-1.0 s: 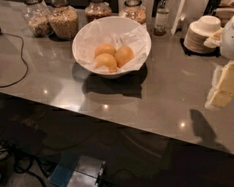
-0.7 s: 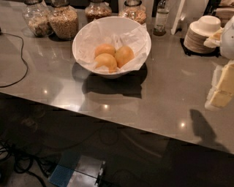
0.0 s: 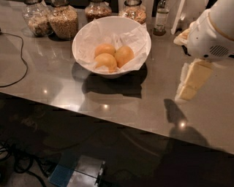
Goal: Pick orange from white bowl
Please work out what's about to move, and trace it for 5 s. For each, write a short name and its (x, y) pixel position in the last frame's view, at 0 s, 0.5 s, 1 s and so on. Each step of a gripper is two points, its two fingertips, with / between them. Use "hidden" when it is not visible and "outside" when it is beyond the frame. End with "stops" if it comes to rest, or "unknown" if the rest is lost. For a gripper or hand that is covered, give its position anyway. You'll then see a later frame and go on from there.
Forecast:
robot gripper: (180, 100)/(175, 42) (149, 82)/(145, 29) (125, 62)/(121, 15) (117, 55)/(114, 9) (109, 49)/(107, 4) (116, 49)/(118, 8) (121, 51)/(123, 14) (121, 54)/(124, 21) (117, 58)/(119, 31) (117, 62)/(118, 35) (120, 64)/(122, 37)

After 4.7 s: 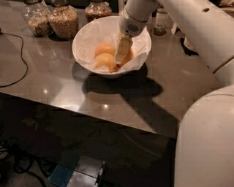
orange: (124, 57) (124, 57) (124, 57) (124, 57) (124, 57) (124, 57) (123, 56) (121, 52) (122, 45) (128, 46) (139, 61)
robot gripper: (117, 63)/(119, 35) (121, 64)/(124, 38) (122, 65)/(125, 40) (121, 67)/(124, 42) (121, 69)/(124, 45) (120, 71)/(123, 48) (120, 69)/(122, 47) (118, 65)/(119, 42) (121, 60)/(118, 31) (128, 64)/(121, 31) (139, 81)/(127, 46)

